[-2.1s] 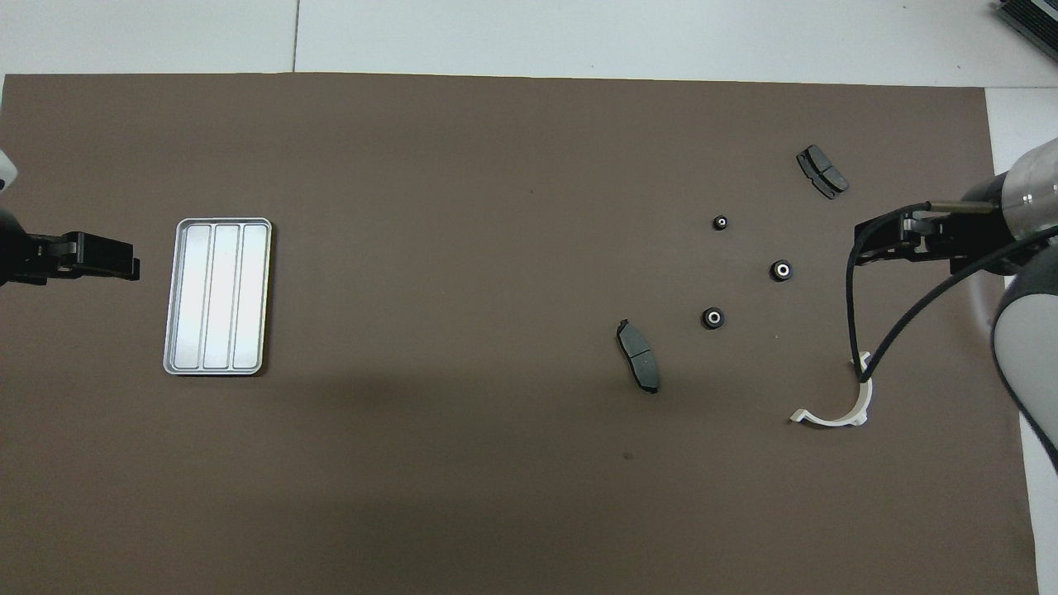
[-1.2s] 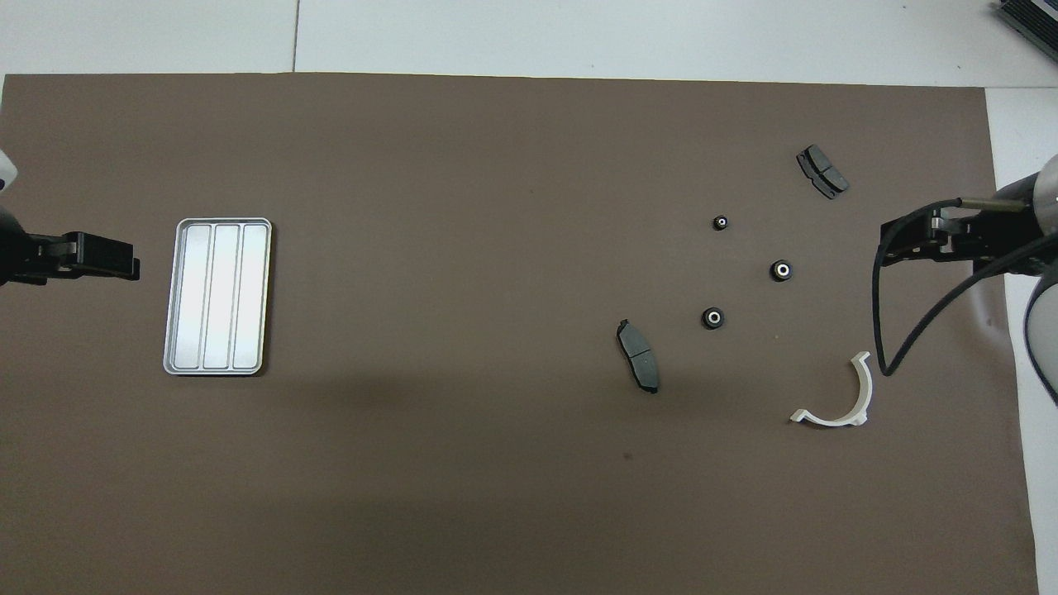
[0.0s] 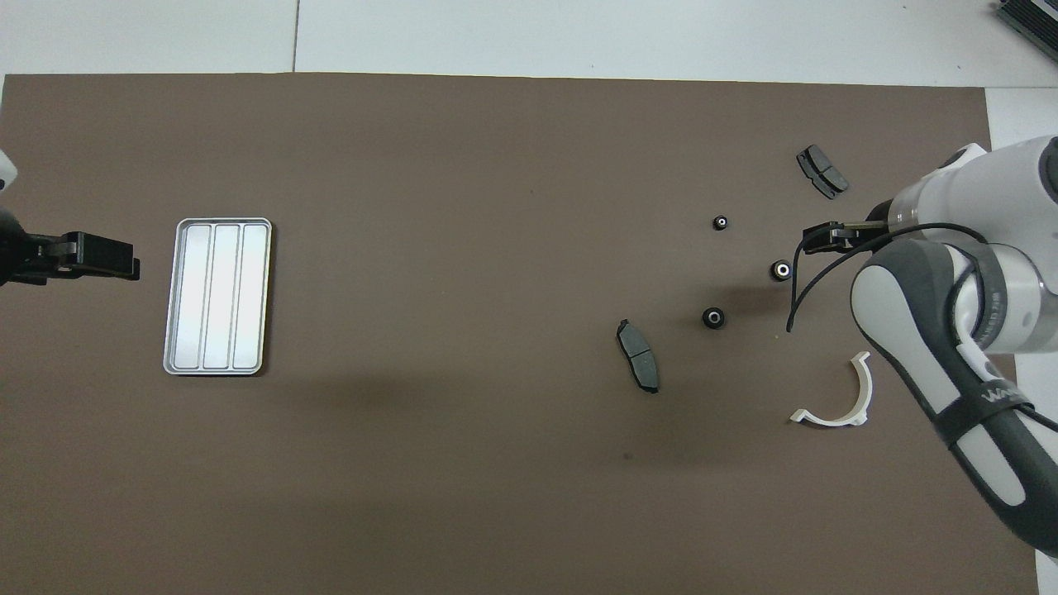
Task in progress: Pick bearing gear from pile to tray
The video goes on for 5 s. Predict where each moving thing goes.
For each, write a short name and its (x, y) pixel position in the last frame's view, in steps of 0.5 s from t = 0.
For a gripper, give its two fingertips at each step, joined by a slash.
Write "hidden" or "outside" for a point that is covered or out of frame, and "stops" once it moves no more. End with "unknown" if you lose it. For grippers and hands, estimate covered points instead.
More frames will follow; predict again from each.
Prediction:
robot's left gripper: (123, 266)/(34, 272) (123, 266)/(34, 272) (123, 266)/(34, 272) (123, 267)/(34, 273) (123, 267)/(34, 273) (123, 266)/(34, 273) (122, 262)/(33, 268) (121, 254)/(32, 260) (150, 231)/(65, 240) (207, 223)/(128, 236) (285, 213)/(213, 227)
robot's right gripper: (877, 248)/(813, 246) (842, 254)/(791, 256) (815, 258)/(772, 261) (801, 265)/(769, 268) (791, 257)/(771, 259) (711, 242)/(690, 241) (595, 255)/(574, 252) (529, 264)/(508, 261) (509, 301)/(488, 300) (538, 293)/(487, 288) (652, 286)/(593, 283)

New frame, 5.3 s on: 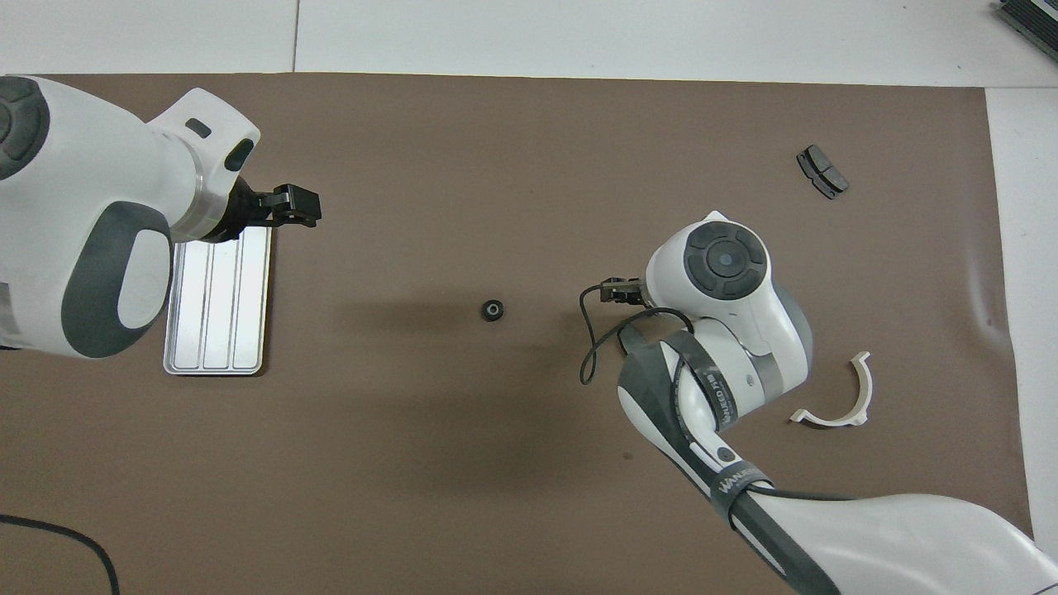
robot's left gripper: (316, 216)/(245, 228) (440, 243)/(375, 258) (509, 272)/(450, 283) (515, 293)/(458, 302) (526, 312)/(470, 319) (524, 314)/(472, 320) (521, 312)/(475, 317) (518, 308)/(477, 312) (517, 306)/(478, 310) (509, 306)/(483, 309) (508, 305)/(485, 308)
robot's right gripper: (700, 305)/(641, 306) (737, 313)/(680, 316) (740, 314)/(686, 317) (734, 316)/(691, 318) (741, 311)/(701, 313) (735, 315)/(703, 317) (727, 312)/(707, 313) (711, 287)/(690, 288) (699, 269)/(677, 269) (678, 253)/(656, 252) (655, 245)/(633, 243)

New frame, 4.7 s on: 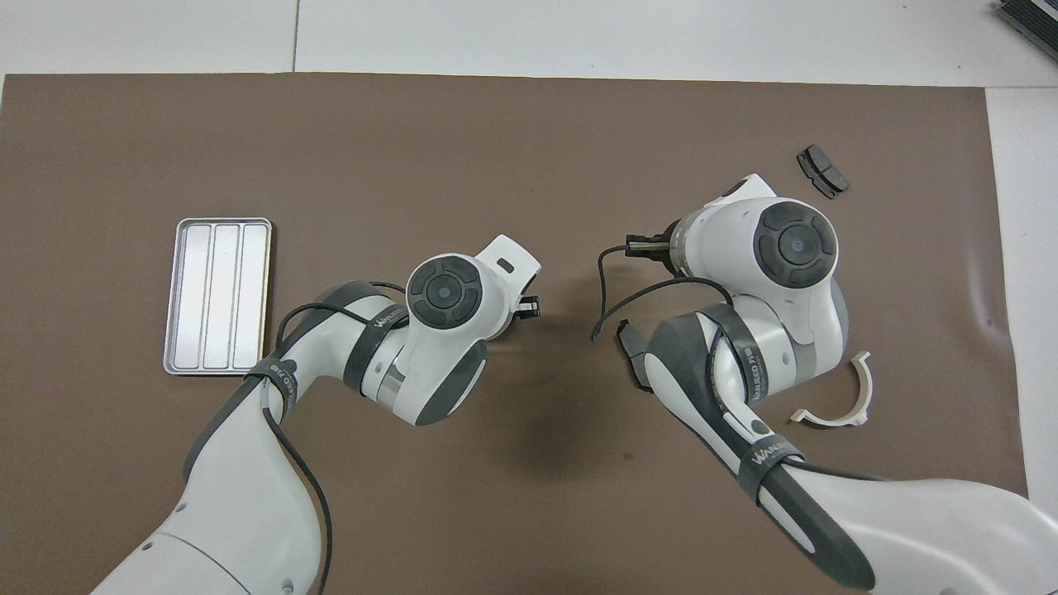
robot's left gripper: (508, 306)/(485, 308) (500, 297)/(478, 300) (421, 260)/(399, 262) (286, 254)/(264, 251) (224, 277)/(204, 269) (223, 285)/(203, 278) (228, 286)/(199, 276) (263, 279)/(233, 269) (356, 274)/(323, 272) (460, 272)/(422, 279) (497, 289)/(458, 296)
robot's right gripper: (669, 249)/(647, 247) (647, 241)/(625, 239) (606, 252)/(584, 250) (516, 288)/(495, 285) (499, 315)/(477, 314) (537, 297)/(486, 290) (634, 232)/(575, 223) (730, 208)/(672, 203) (740, 228)/(692, 221) (741, 229)/(708, 223) (732, 229)/(714, 226)

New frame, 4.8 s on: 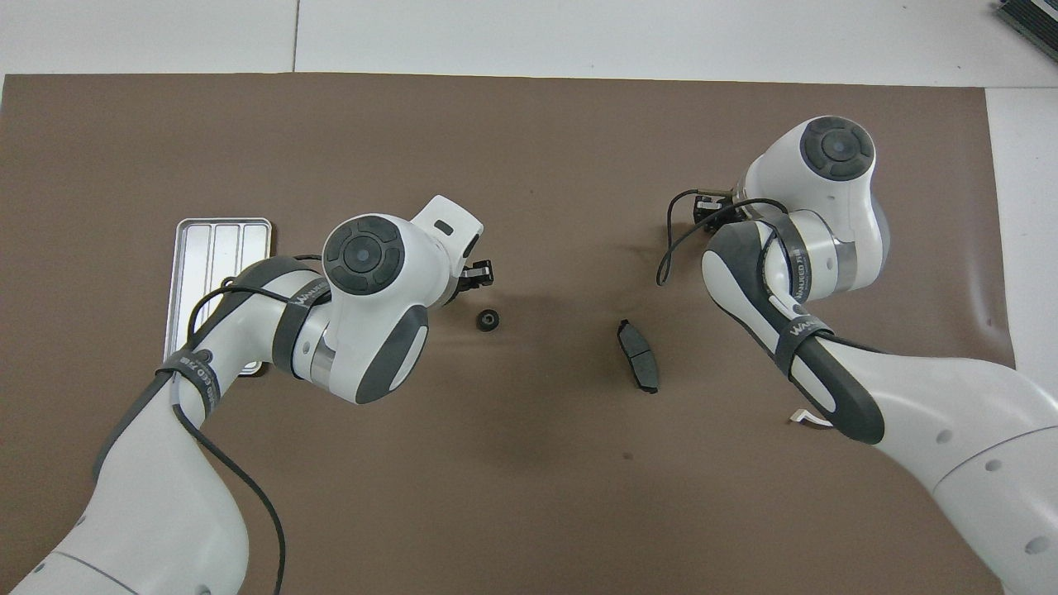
black bearing gear: (489, 321) (489, 321) hidden hidden hidden hidden hidden hidden hidden (197, 307) hidden
robot's left gripper: (490, 283)/(450, 291) (500, 298)/(461, 304) (504, 302)/(466, 308) (503, 306)/(472, 310) (496, 306)/(475, 309) (480, 292)/(459, 296) (387, 268)/(364, 270) (281, 277)/(259, 273) (207, 299)/(188, 291) (202, 304)/(173, 291) (248, 296)/(215, 286)
robot's right gripper: (735, 229)/(713, 226) (730, 226)/(716, 224) (725, 205)/(711, 202) (685, 211)/(671, 209) (646, 224)/(631, 222) (609, 240)/(594, 238) (551, 280)/(536, 279) (513, 321)/(499, 320) (534, 316)/(495, 312) (638, 260)/(577, 251) (772, 250)/(703, 240)

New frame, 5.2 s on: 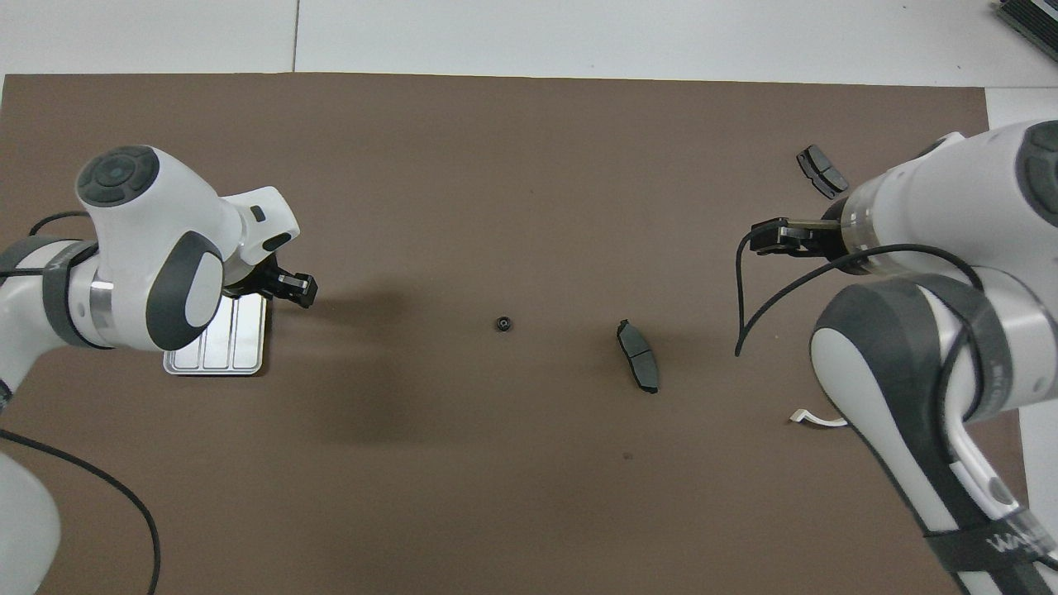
robot's left gripper: (293, 295)/(259, 287) (409, 285)/(373, 286) (499, 290)/(464, 294) (514, 300)/(480, 303) (519, 307)/(487, 309) (516, 307)/(491, 309) (513, 308)/(492, 310) (510, 308)/(495, 310) (509, 308)/(494, 309) (490, 296)/(475, 298) (415, 271)/(399, 273)
robot's right gripper: (832, 253)/(758, 245) (932, 257)/(846, 251) (954, 255)/(865, 248) (959, 250)/(869, 243) (978, 249)/(886, 240) (981, 264)/(889, 254) (973, 272)/(882, 263) (965, 277)/(875, 268) (957, 282)/(869, 273) stops

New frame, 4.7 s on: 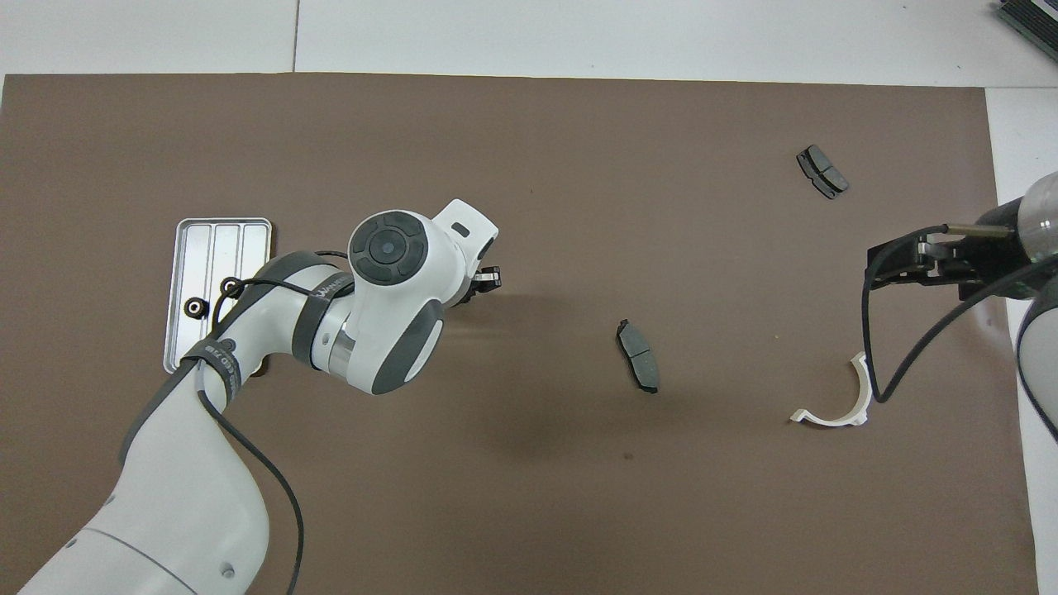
robot's left gripper: (471, 283)/(456, 285) (362, 271)/(347, 270) (269, 279)/(254, 275) (227, 299)/(212, 293) (235, 305)/(199, 291) (186, 283)/(125, 260) (116, 273)/(37, 249) (96, 289)/(10, 271) (108, 291)/(20, 274) stops

